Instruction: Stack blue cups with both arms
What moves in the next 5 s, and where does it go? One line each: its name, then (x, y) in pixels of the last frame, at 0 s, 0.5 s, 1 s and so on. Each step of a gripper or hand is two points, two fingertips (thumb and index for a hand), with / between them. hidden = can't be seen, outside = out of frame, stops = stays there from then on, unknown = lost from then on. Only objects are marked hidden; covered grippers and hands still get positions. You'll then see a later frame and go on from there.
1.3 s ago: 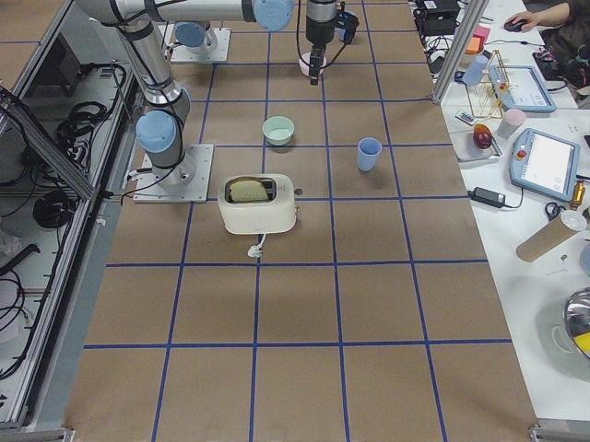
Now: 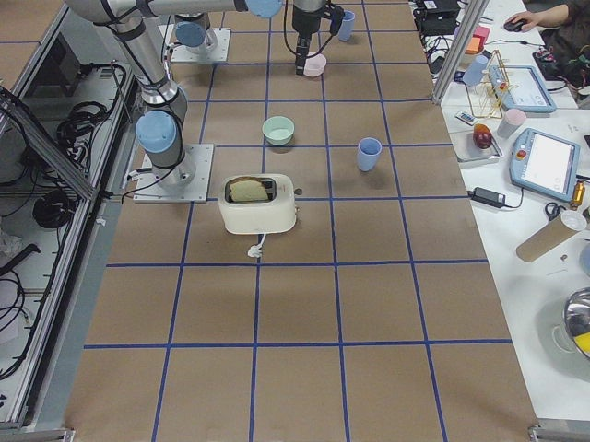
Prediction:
blue cup: (369, 154) (369, 154) (369, 154) (369, 154) (369, 154) (369, 154) (368, 154) (368, 154) (367, 152) (367, 151) (357, 117)
blue cup: (346, 26) (346, 26) (346, 26) hidden hidden hidden (332, 88) stops
left gripper: (300, 75)/(300, 70) (301, 76)/(301, 71) (302, 77)/(302, 72) (319, 93)/(319, 88) (341, 114)/(342, 109) (364, 135)/(364, 130) (369, 154)/(368, 146) (370, 162)/(370, 153) (370, 160)/(370, 153) (370, 158)/(370, 152) (357, 124)/(357, 118)
right gripper: outside outside (348, 28)/(348, 22) (345, 38)/(345, 33) (341, 52)/(341, 47) (338, 65)/(338, 61) (337, 74)/(337, 69) outside outside outside outside

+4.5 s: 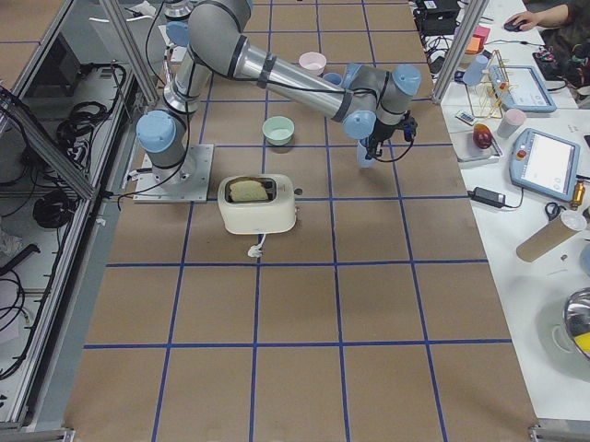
blue cup: (367, 151) (356, 117) (346, 83) (337, 56) (335, 62) (334, 67) (333, 72) (333, 76) stops
left gripper: (370, 158)/(370, 152) (357, 123)/(357, 118) (344, 88)/(344, 83) (333, 61)/(334, 56) (332, 65)/(333, 61) (331, 70)/(332, 65) (330, 72)/(332, 67) (332, 72)/(334, 67) (337, 70)/(337, 64) (337, 72)/(337, 66) (334, 78)/(334, 73)
person's hand: (518, 29)/(505, 24) (519, 28)/(505, 23) (519, 27)/(505, 21) (520, 27)/(505, 20) (520, 27)/(505, 20) (518, 25)/(503, 18) (509, 17)/(495, 9) (506, 13)/(492, 5) (508, 14)/(494, 5) (511, 15)/(497, 6) (516, 15)/(502, 7)

